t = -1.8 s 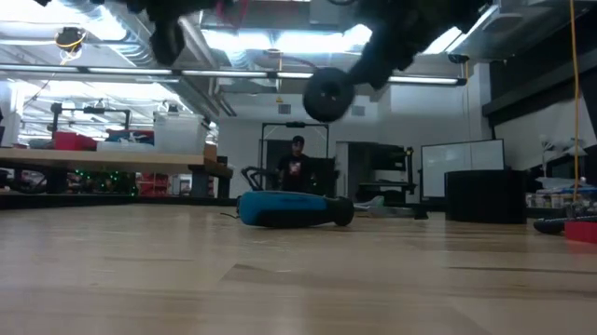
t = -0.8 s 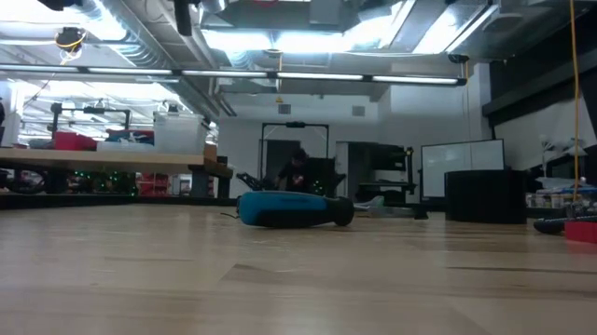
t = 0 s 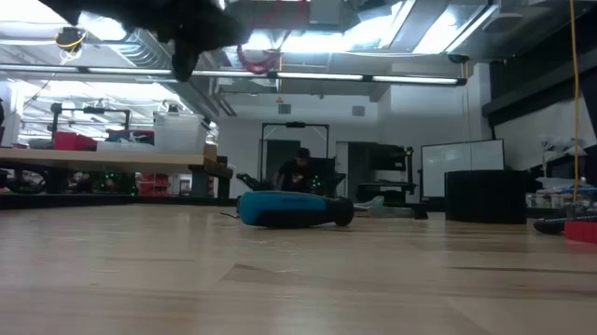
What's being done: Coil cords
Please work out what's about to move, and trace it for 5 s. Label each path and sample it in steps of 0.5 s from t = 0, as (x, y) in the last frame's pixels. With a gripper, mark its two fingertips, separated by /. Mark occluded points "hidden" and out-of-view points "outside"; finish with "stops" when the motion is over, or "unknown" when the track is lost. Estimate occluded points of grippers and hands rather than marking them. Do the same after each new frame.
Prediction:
black spool: hidden hidden hidden (348, 2) (335, 14) (319, 28) (306, 39) (307, 28) (306, 24) (291, 15) hidden
red cord: (261, 45) (292, 120) (327, 116) (337, 127) (321, 137) (301, 146) (285, 154) (292, 148) (296, 147) (290, 149) (284, 147)
robot's left gripper: (248, 41)/(249, 36) (197, 101)/(199, 82) (193, 102)/(196, 84) (264, 23)/(269, 7) (286, 22)/(292, 7) (290, 19)/(295, 4) (282, 26)/(289, 14) (282, 41)/(287, 32) (287, 31)/(287, 30) (279, 30)/(279, 30) outside
robot's right gripper: outside outside outside outside (344, 2)/(344, 2) (323, 20)/(323, 20) (325, 31)/(325, 31) (327, 19)/(327, 19) (324, 10)/(323, 10) (321, 9)/(317, 20) (314, 38)/(310, 51)

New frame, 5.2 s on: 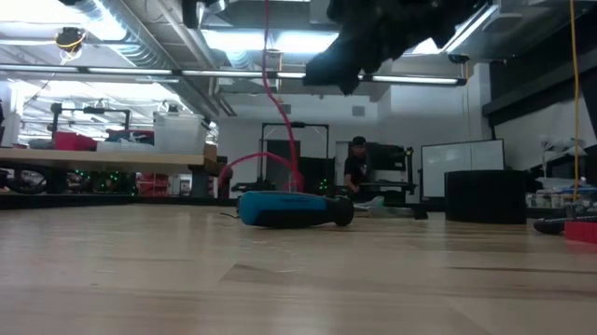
red cord: (283, 144) (277, 142) (270, 147) (260, 159) (256, 156) stops
black twist tie: (239, 217) (237, 217) (227, 218) (213, 217) (208, 217) stops
robot's right gripper: (306, 72)/(303, 83) (282, 96)/(281, 105) (282, 96)/(281, 106) (270, 64)/(269, 77) (268, 74)/(269, 85) (268, 74)/(269, 85) (266, 70)/(268, 82) (266, 72)/(267, 76) (265, 68)/(266, 73) (256, 79)/(258, 90) (258, 87)/(261, 97)

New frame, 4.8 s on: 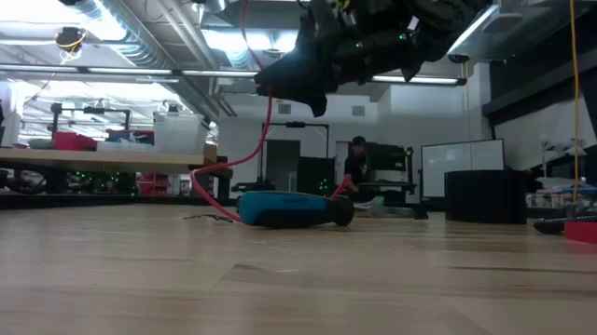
black spool: hidden hidden hidden hidden hidden (271, 3) (268, 6) (265, 18) (263, 34) (269, 44) (275, 48)
red cord: (256, 154) (256, 154) (277, 157) (298, 147) (309, 120) (328, 109) (347, 108) (321, 97) (295, 101) (271, 125) (253, 147)
black twist tie: (208, 217) (208, 217) (208, 217) (208, 217) (208, 217) (208, 217) (208, 217) (208, 217) (202, 217) (172, 218) (149, 219)
robot's left gripper: outside outside outside outside outside outside (256, 1)/(256, 1) (250, 21)/(250, 21) (248, 39)/(248, 39) (254, 59)/(254, 59) (264, 50)/(264, 50)
robot's right gripper: (256, 81)/(259, 92) (260, 92)/(263, 101) (264, 100)/(264, 101) (305, 95)/(305, 95) (328, 48)/(328, 48) (343, 50)/(344, 50) (347, 51)/(347, 51) (348, 11)/(348, 12) outside outside (282, 13)/(282, 14)

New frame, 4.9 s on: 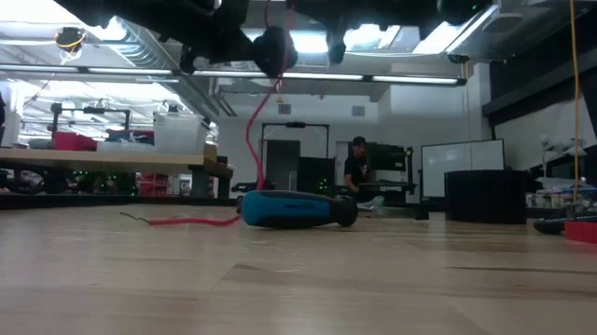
black spool: (274, 51) (280, 33) (285, 15) (279, 11) (274, 11) (273, 7) stops
red cord: (251, 144) (262, 156) (273, 168) (281, 176) (281, 177) (293, 169) (313, 162) (322, 159) (321, 158) (318, 158) (302, 164)
black twist tie: (148, 219) (150, 219) (152, 219) (153, 219) (153, 219) (163, 217) (183, 214) (200, 212) stops
robot's left gripper: (261, 56)/(261, 56) (266, 42)/(266, 42) (274, 18)/(274, 18) (266, 14)/(266, 14) (258, 13)/(258, 13) stops
robot's right gripper: (287, 0)/(287, 1) (272, 47)/(272, 48) (271, 73)/(271, 74) (282, 96)/(282, 96) (286, 102)/(287, 108) (290, 117)/(293, 124) (312, 141)/(313, 148) (317, 156)/(320, 159) (325, 124)/(324, 134) (316, 113)/(314, 124) (301, 130)/(301, 135)

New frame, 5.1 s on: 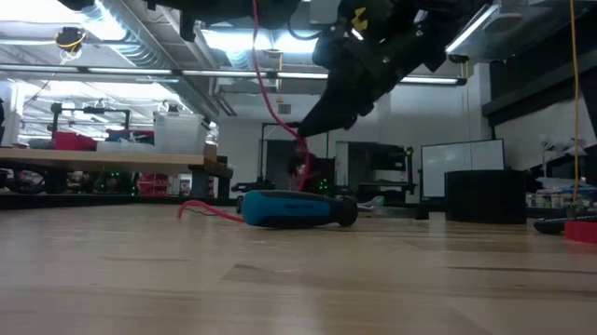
black spool: (273, 5) (273, 5) (273, 5) (272, 14) (271, 28) (260, 54) (254, 66) (247, 81) (234, 100) (234, 103) (236, 106)
red cord: (300, 164) (298, 164) (298, 164) (309, 167) (314, 169) (326, 152) (328, 142) (323, 138) (322, 136) (306, 127) (286, 110)
black twist tie: (200, 212) (200, 212) (201, 212) (204, 212) (205, 212) (214, 211) stops
robot's left gripper: (258, 9)/(258, 9) (258, 9)/(258, 9) (258, 9)/(258, 9) (258, 11)/(258, 11) (255, 32)/(255, 32) (243, 62)/(243, 62) (241, 65)/(241, 65) (231, 83)/(231, 83) (221, 97)/(221, 97) (220, 102)/(220, 102) (221, 106)/(221, 106)
robot's right gripper: (301, 132)/(300, 136) (300, 137)/(301, 139) (293, 147)/(294, 148) (314, 165)/(314, 165) (316, 154)/(316, 154) (318, 124)/(318, 124) (329, 108)/(329, 108) (327, 84)/(327, 84) (324, 78)/(325, 78) (308, 65)/(308, 65) (275, 18)/(275, 18)

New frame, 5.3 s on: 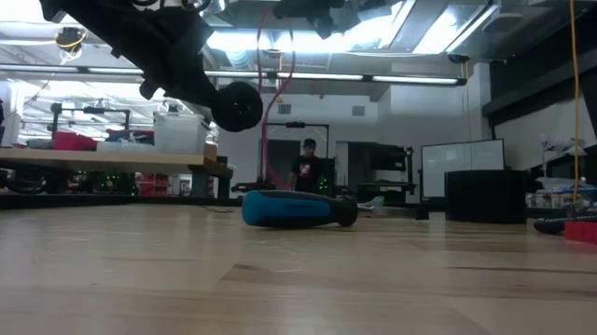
black spool: (237, 107) (254, 89) (271, 71) (271, 72) (271, 73) (270, 70) (265, 55) (260, 40) (258, 44) (256, 48) (254, 51)
red cord: (274, 100) (257, 105) (241, 111) (249, 122) (251, 109) (269, 108) (312, 112) (354, 116) (351, 109) (348, 102) (345, 97)
robot's left gripper: (222, 106)/(222, 106) (238, 87)/(238, 87) (256, 75)/(256, 75) (258, 67)/(258, 67) (257, 70)/(257, 70) (257, 69)/(257, 69) (256, 47)/(256, 47) (247, 38)/(247, 38) (244, 36)/(244, 36) (242, 43)/(242, 43) (238, 56)/(238, 56)
robot's right gripper: (276, 11)/(276, 12) (270, 4)/(270, 4) (239, 21)/(239, 21) (244, 52)/(244, 52) (259, 26)/(259, 26) (265, 21)/(265, 21) (290, 60)/(290, 60) (346, 103)/(346, 103) (357, 74)/(357, 74) (347, 30)/(347, 30) (336, 13)/(336, 13)

